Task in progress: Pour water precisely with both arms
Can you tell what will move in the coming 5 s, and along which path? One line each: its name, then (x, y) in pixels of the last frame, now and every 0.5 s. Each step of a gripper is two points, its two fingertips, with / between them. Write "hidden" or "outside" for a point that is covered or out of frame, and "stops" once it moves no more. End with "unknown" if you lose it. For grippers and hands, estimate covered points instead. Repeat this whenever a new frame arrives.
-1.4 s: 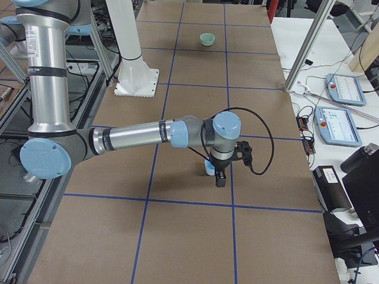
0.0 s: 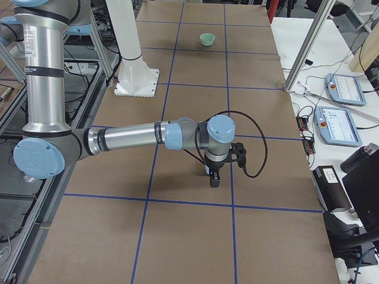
pale green bowl: (207, 39) (207, 39) (207, 39) (207, 39) (207, 39) (207, 39) (208, 48) (209, 60) (209, 71) (207, 77) (205, 81)
robot's left gripper: outside/(210, 1) (210, 1)/(210, 5) (211, 16)/(210, 20) (209, 24)/(209, 29) (208, 30)/(208, 35) (209, 33)/(209, 38) (210, 37)/(210, 38) (214, 46)/(214, 46) (209, 66)/(209, 66) (206, 73)/(206, 73) (205, 74)/(205, 75)

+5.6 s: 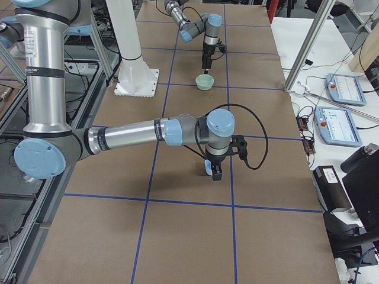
light blue cup: (213, 166) (213, 166) (213, 166) (213, 166) (213, 166) (213, 166) (213, 166) (213, 165) (213, 165) (214, 161) (218, 147)
robot's left gripper: (206, 66)/(208, 71) (206, 62)/(209, 66) (206, 62)/(209, 66) (206, 62)/(209, 66) (206, 62)/(209, 66) (206, 62)/(209, 66) (207, 62)/(209, 66) (207, 61)/(209, 66) (208, 61)/(211, 65) (209, 60)/(212, 64) (211, 49)/(214, 53)
robot's right gripper: (212, 157)/(216, 176) (199, 168)/(207, 186) (191, 174)/(202, 191) (192, 170)/(203, 185) (197, 167)/(209, 180) (199, 164)/(210, 178) (200, 162)/(210, 176) (204, 161)/(214, 174) (207, 160)/(217, 173) (209, 160)/(217, 170) (215, 142)/(221, 152)

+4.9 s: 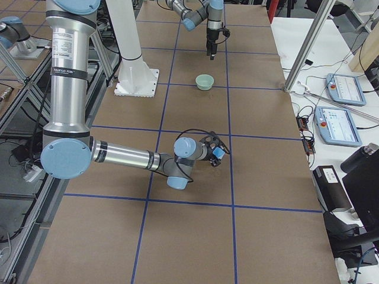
light blue cup: (217, 154) (220, 123) (214, 99) (209, 87) (209, 83) (208, 79) (205, 76) stops
robot's left gripper: (211, 53)/(214, 57) (213, 36)/(216, 40) (216, 31)/(217, 34) stops
robot's right gripper: (213, 147)/(220, 157) (218, 119)/(224, 129) (213, 89)/(218, 98) (204, 85)/(210, 91) (206, 83)/(215, 84) (205, 79)/(214, 79) (202, 79)/(211, 77) (200, 78)/(209, 75) stops

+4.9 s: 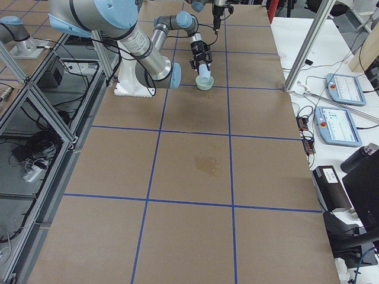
light blue cup: (204, 73) (212, 83) (221, 93) (227, 105) (228, 121) (221, 142) (214, 160) (210, 165) (205, 171) (202, 173) (201, 173)
robot's right gripper: (200, 76)/(209, 72) (205, 75)/(212, 74) (218, 88)/(223, 93) (227, 99)/(229, 107) (226, 119)/(227, 128) (223, 142)/(222, 152) (213, 155)/(212, 166) (205, 161)/(204, 172) (203, 166)/(202, 178) (202, 167)/(200, 180) (201, 163)/(199, 179)

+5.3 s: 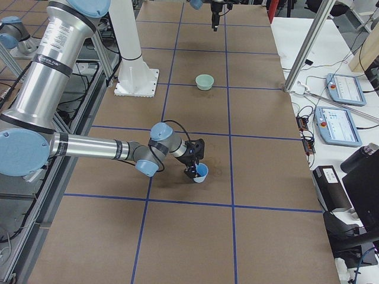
pale green bowl: (204, 82) (204, 82) (204, 82) (204, 82) (205, 82) (206, 81) (206, 81) (207, 77) (212, 65) (213, 51) (211, 35)
robot's left gripper: (215, 28)/(217, 31) (215, 28)/(217, 32) (216, 29)/(217, 33) (216, 46)/(217, 51) (211, 64)/(212, 69) (208, 70)/(209, 76) (207, 73)/(208, 76) (208, 73)/(208, 73) (215, 62)/(215, 62) (214, 43)/(214, 43) (213, 27)/(213, 27)
robot's right gripper: (201, 160)/(200, 177) (203, 161)/(202, 179) (215, 154)/(216, 171) (224, 146)/(227, 163) (224, 141)/(230, 159) (223, 141)/(229, 159) (221, 137)/(227, 156) stops

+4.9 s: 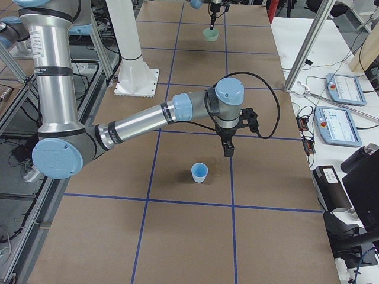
robot's left gripper: (213, 30)/(213, 30) (213, 24)/(212, 24) (212, 24)/(212, 25) (215, 19)/(214, 22) (220, 4)/(218, 8) outside outside stops
robot's right gripper: (222, 136)/(227, 155) (221, 137)/(226, 155) (221, 137)/(225, 156) (220, 137)/(225, 156) (221, 139)/(225, 158) (220, 143)/(224, 162) (217, 150)/(221, 170) (216, 154)/(219, 174) (212, 158)/(213, 179) stops

